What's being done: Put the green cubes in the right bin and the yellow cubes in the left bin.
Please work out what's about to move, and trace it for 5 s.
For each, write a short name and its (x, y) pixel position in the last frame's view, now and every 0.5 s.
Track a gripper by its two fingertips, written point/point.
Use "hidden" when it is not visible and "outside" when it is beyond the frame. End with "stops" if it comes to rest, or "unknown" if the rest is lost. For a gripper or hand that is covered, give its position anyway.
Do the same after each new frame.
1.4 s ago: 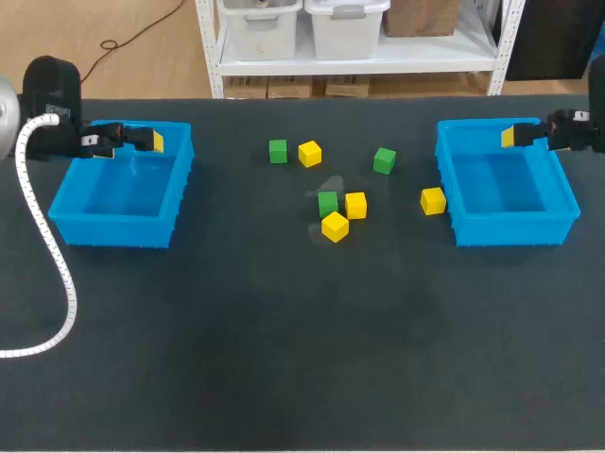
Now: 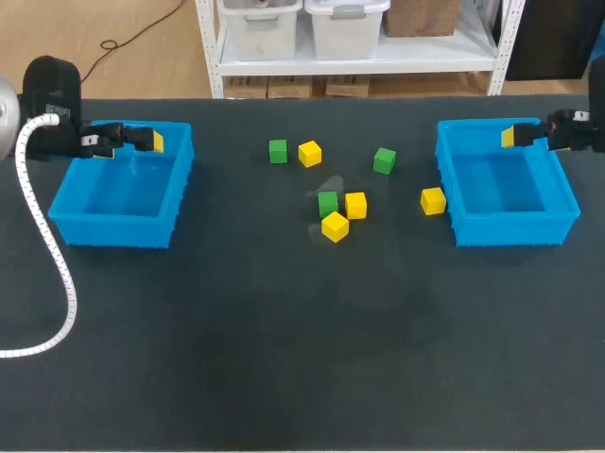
right gripper: (502, 140)/(550, 147) (497, 136)/(545, 142) (492, 132)/(540, 136) (487, 128)/(535, 130) (443, 113)/(484, 111) (395, 108)/(432, 101) (348, 138)/(397, 125) (318, 169)/(369, 151) (305, 188)/(357, 169) (295, 203)/(348, 185) (298, 206)/(350, 188)

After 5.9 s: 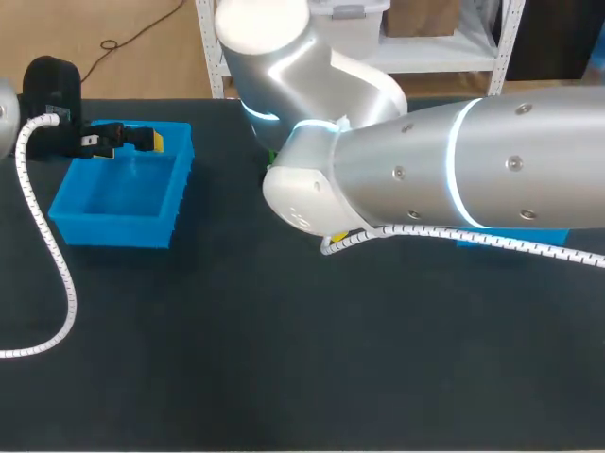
green cube: hidden hidden hidden hidden hidden hidden hidden (499, 159) (494, 176) hidden (492, 182)
right gripper: (302, 211)/(354, 193) (307, 210)/(351, 196) (314, 210)/(346, 199) (316, 207)/(342, 200) (321, 196)/(342, 190) (355, 147)/(377, 140) (434, 136)/(458, 130) (475, 149)/(505, 142) (417, 131)/(472, 113) (384, 148)/(439, 118) (387, 158)/(435, 130)

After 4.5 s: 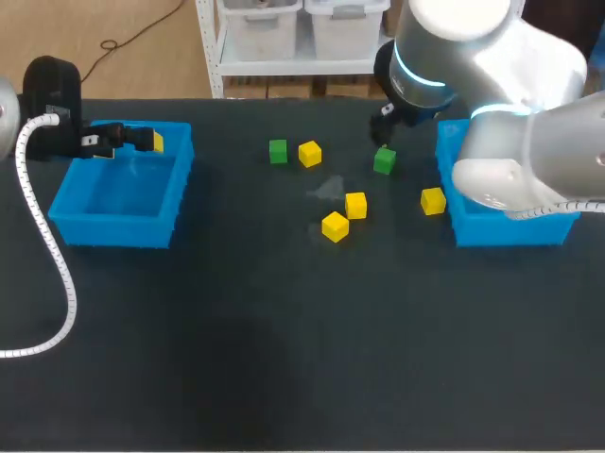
green cube: (385, 160) (385, 160) (385, 160) (385, 160) (387, 160) hidden (488, 111) (473, 147) (462, 174) hidden hidden
right gripper: (384, 148)/(439, 118) (387, 158)/(435, 130) (377, 171)/(418, 142) (370, 178)/(407, 148) (377, 176)/(395, 157) (410, 132)/(429, 117) (459, 115)/(482, 103) (455, 125)/(498, 110) (406, 130)/(464, 113) (321, 131)/(381, 119) (252, 133)/(312, 125)

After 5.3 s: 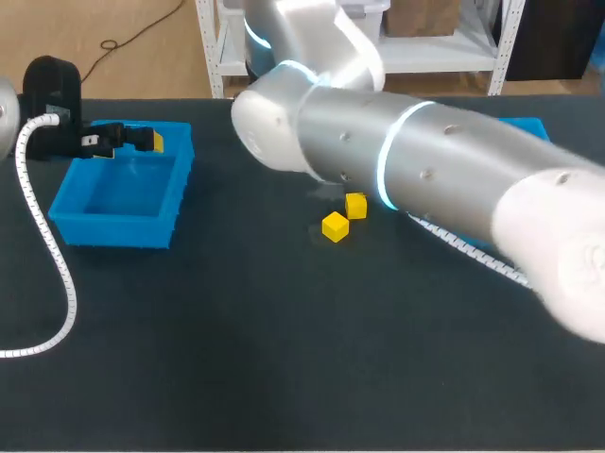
green cube: hidden hidden hidden (498, 183) (498, 183) hidden (498, 183) (498, 183) (496, 182) (488, 176) (488, 176)
green cube: hidden hidden hidden hidden hidden hidden (457, 100) (524, 146) (524, 187) (533, 207) (533, 207)
left gripper: (163, 144)/(113, 154) (163, 144)/(113, 154) (163, 144)/(113, 154) (163, 144)/(113, 154) (163, 144)/(113, 154) (163, 144)/(113, 154) (163, 144)/(113, 154) (163, 144)/(113, 154) (163, 144)/(113, 154) (162, 145)/(113, 154) (175, 146)/(131, 148)
right gripper: (248, 135)/(308, 130) (250, 140)/(308, 137) (256, 147)/(302, 144) (264, 153)/(294, 151) (280, 133)/(303, 131) (347, 94)/(371, 93) (444, 102)/(469, 101) (510, 150)/(536, 149) (511, 159)/(545, 156) (501, 154)/(562, 151) (499, 154)/(562, 151)

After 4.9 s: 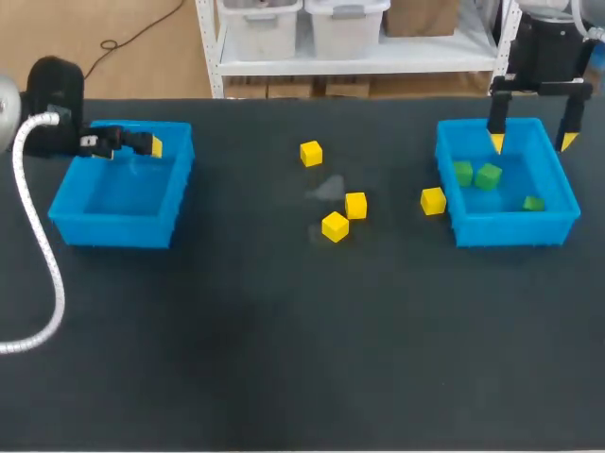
yellow cube: (311, 154) (311, 154) (311, 154) (311, 154) (311, 154) (311, 154) (311, 154) (301, 145) (235, 158) (169, 172) (102, 190)
left gripper: (161, 149)/(112, 155) (231, 133)/(203, 123) (260, 142)/(237, 125) (289, 151)/(271, 127) (314, 159)/(299, 129) (320, 165)/(302, 130) (317, 168)/(300, 142) (300, 154)/(286, 142) (238, 157)/(218, 144) (177, 159)/(150, 146) (140, 160)/(100, 143)

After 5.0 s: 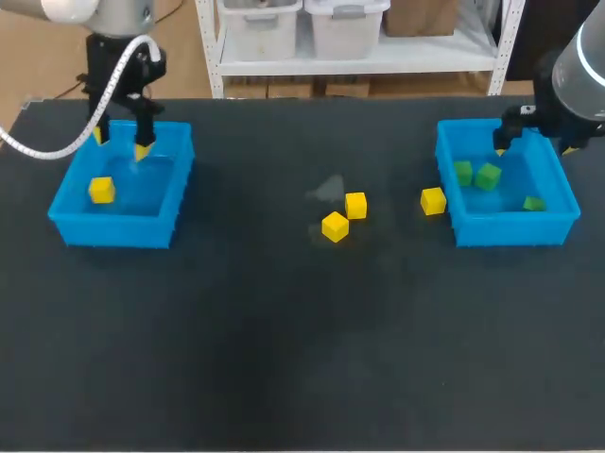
yellow cube: (355, 206) (355, 206) (355, 206) (355, 206) (355, 206) (355, 206) (355, 206) (327, 178) (279, 132) (204, 97) (146, 118)
left gripper: (140, 160)/(100, 143) (250, 171)/(212, 141) (306, 204)/(291, 161) (339, 215)/(334, 168) (357, 215)/(353, 172) (358, 217)/(355, 179) (356, 224)/(354, 194) (327, 195)/(324, 174) (281, 142)/(274, 128) (208, 103)/(197, 93) (152, 123)/(132, 112)

